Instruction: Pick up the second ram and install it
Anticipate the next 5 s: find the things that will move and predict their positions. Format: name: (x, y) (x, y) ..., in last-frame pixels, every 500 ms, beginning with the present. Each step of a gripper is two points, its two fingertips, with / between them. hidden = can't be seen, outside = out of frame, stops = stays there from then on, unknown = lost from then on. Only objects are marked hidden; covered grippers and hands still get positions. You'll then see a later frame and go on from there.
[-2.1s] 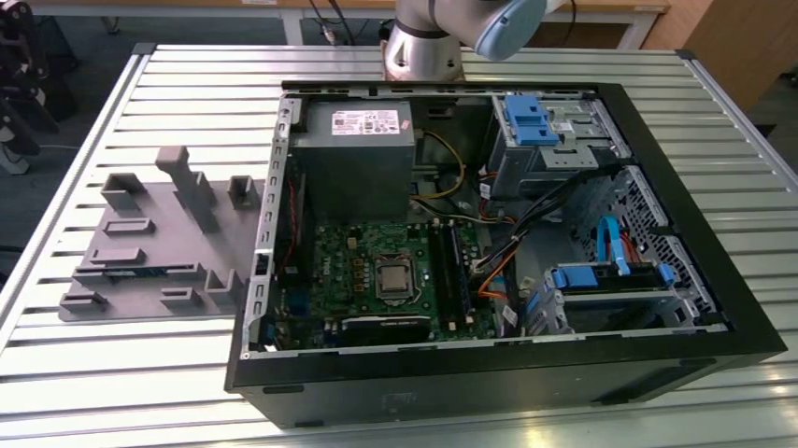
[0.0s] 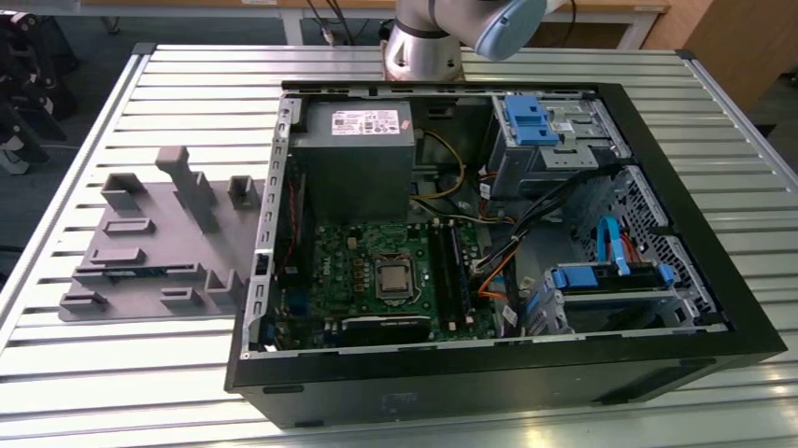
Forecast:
gripper: (62, 147)/(47, 167) (62, 147)/(47, 168) (62, 148)/(48, 168) (63, 149)/(49, 169) (65, 151)/(50, 171) (66, 152)/(52, 173) (68, 154)/(53, 174) (68, 156)/(55, 176) (69, 157)/(55, 177) (80, 169)/(68, 190) (83, 172)/(71, 193)

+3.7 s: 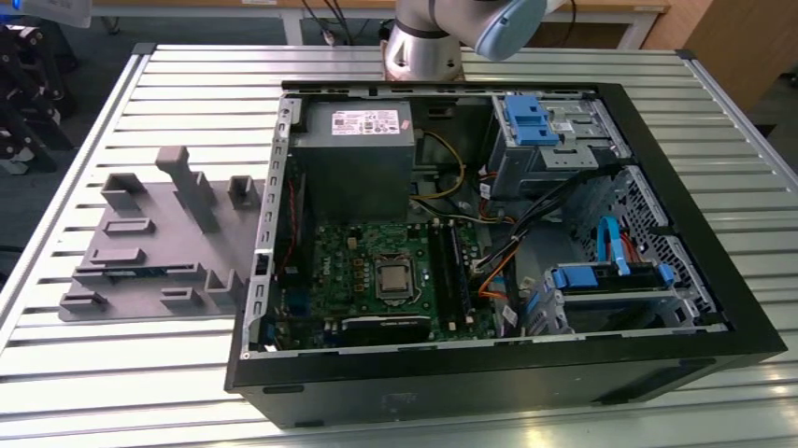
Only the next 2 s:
gripper: (68, 156)/(55, 176) (77, 166)/(65, 186) (81, 170)/(69, 191) (84, 174)/(72, 194) (87, 177)/(75, 197)

